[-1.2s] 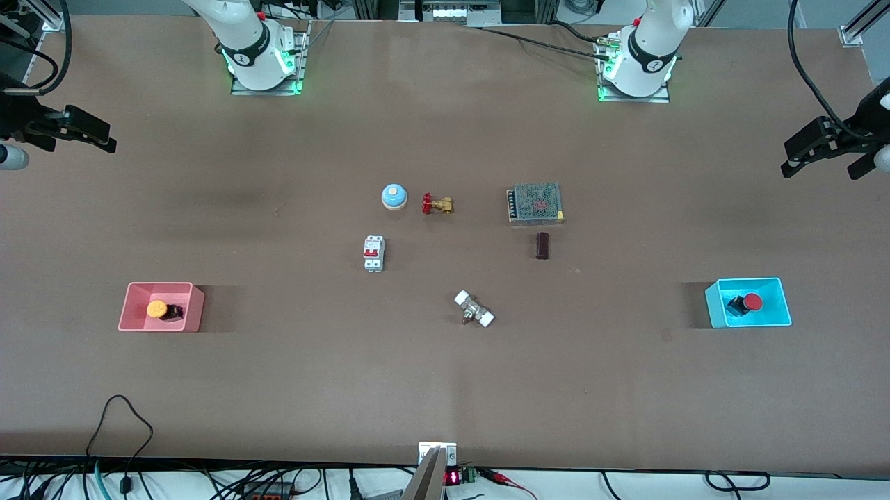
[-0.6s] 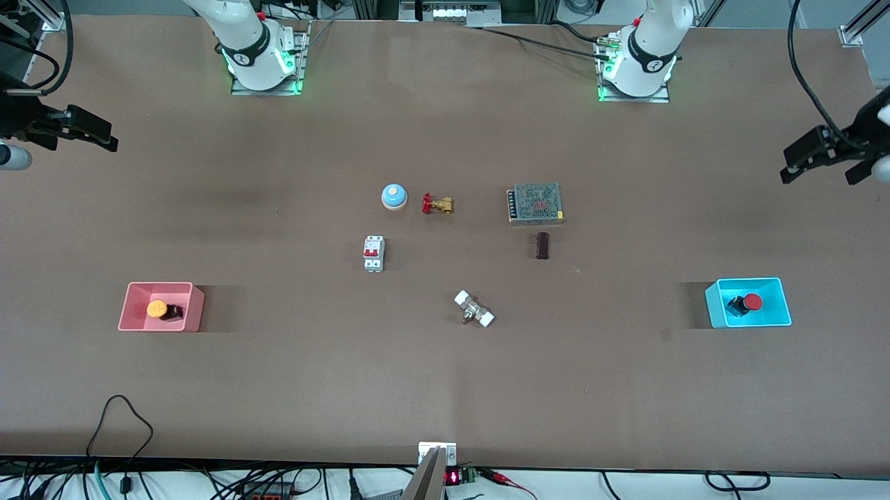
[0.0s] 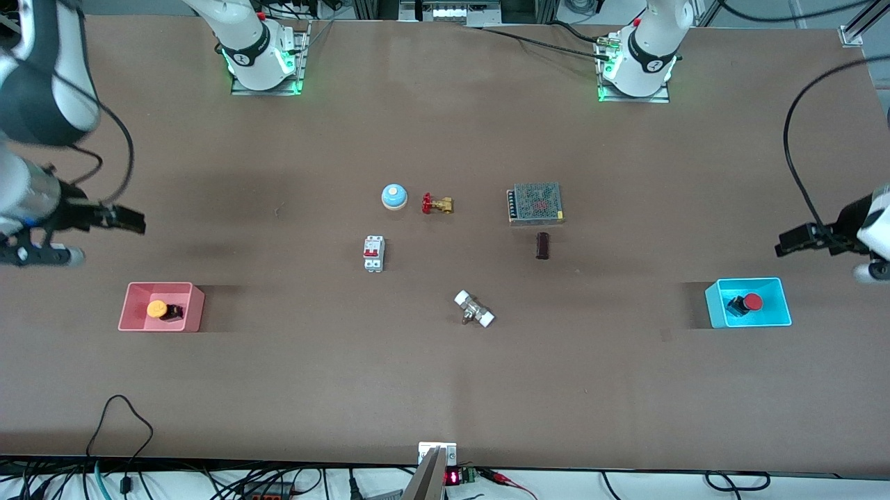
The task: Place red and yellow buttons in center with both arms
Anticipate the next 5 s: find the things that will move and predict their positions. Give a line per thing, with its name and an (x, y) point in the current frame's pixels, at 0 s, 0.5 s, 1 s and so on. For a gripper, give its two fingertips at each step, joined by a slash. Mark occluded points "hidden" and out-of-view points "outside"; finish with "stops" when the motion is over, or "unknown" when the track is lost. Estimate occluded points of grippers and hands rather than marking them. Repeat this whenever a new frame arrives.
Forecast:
yellow push button: (164, 310) (164, 310) (164, 310) (164, 310) (163, 310) (156, 312) (145, 316) (170, 311) (218, 299) (274, 293) (299, 293)
red push button: (745, 303) (745, 303) (745, 303) (751, 302) (766, 302) (731, 299) (668, 295) (623, 293) (591, 292) stops
robot's left gripper: (780, 254)/(829, 253) (764, 286)/(806, 286) (737, 298)/(776, 298) (742, 301)/(764, 301) (758, 302)/(776, 302) (746, 294)/(765, 293) (663, 292)/(680, 289) (607, 292)/(623, 288) (580, 292)/(603, 285) (602, 298)/(638, 286) (668, 278)/(712, 270)
robot's right gripper: (91, 230)/(141, 232) (108, 291)/(154, 292) (137, 312)/(178, 311) (139, 312)/(180, 310) (135, 311)/(175, 309) (145, 312)/(170, 311) (142, 319)/(159, 317) (125, 305)/(143, 303) (201, 302)/(218, 300) (268, 294)/(283, 293) (285, 296)/(300, 296)

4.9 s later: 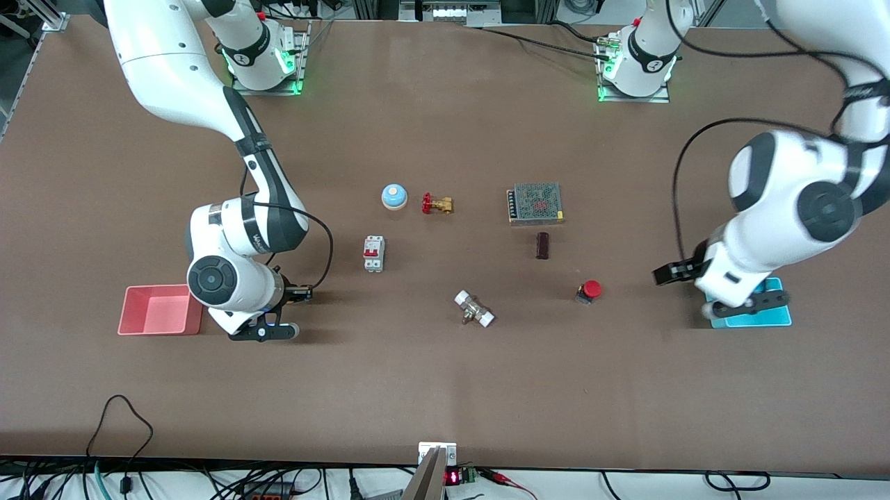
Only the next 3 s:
robot's left gripper: (661, 280)/(704, 272) (723, 256)/(772, 251) (747, 240)/(800, 236) (756, 212)/(812, 210) (774, 192)/(831, 191) (775, 186)/(832, 186) (778, 175)/(836, 175)
robot's right gripper: (284, 296)/(299, 296) (296, 293)/(310, 294) (291, 292)/(314, 294) (266, 294)/(307, 298) (182, 261)/(230, 269) (47, 213)/(101, 218) (40, 180)/(96, 183)

